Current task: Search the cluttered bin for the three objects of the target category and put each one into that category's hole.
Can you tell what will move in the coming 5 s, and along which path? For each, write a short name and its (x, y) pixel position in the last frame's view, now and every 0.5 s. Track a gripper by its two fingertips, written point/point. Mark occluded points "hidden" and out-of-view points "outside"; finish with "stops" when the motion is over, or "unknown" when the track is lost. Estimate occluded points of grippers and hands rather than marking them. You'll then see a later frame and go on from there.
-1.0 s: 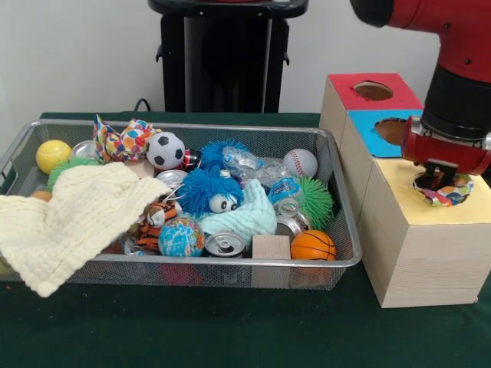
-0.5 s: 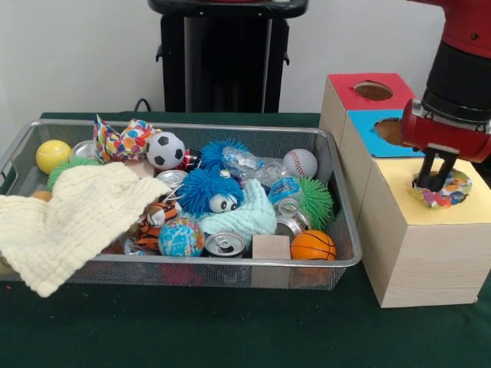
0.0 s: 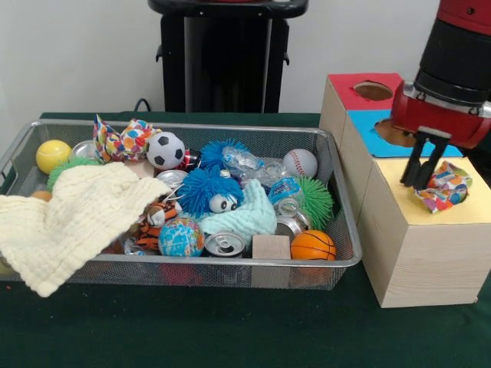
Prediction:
gripper: (416, 188)/(416, 188) (380, 166)/(380, 166) (364, 132)/(364, 132) (319, 121)/(319, 121) (279, 110)/(279, 110) (238, 113)/(238, 113) (167, 129)/(167, 129) (126, 126)/(124, 124) (138, 134)/(116, 116) (134, 142)/(113, 125) (131, 158)/(110, 142)

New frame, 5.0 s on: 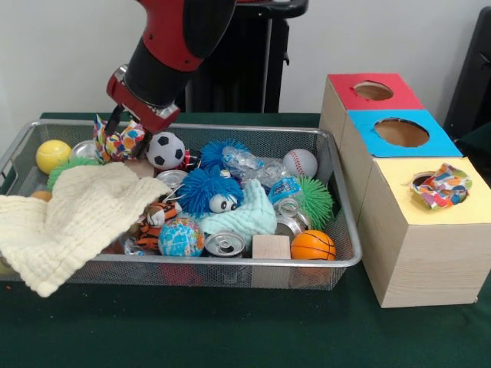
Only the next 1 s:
crumpled multicolored paper: (121, 142) (123, 140) (132, 135)
gripper: (130, 156)/(109, 139) (130, 161)/(114, 148) (134, 145)/(134, 145)

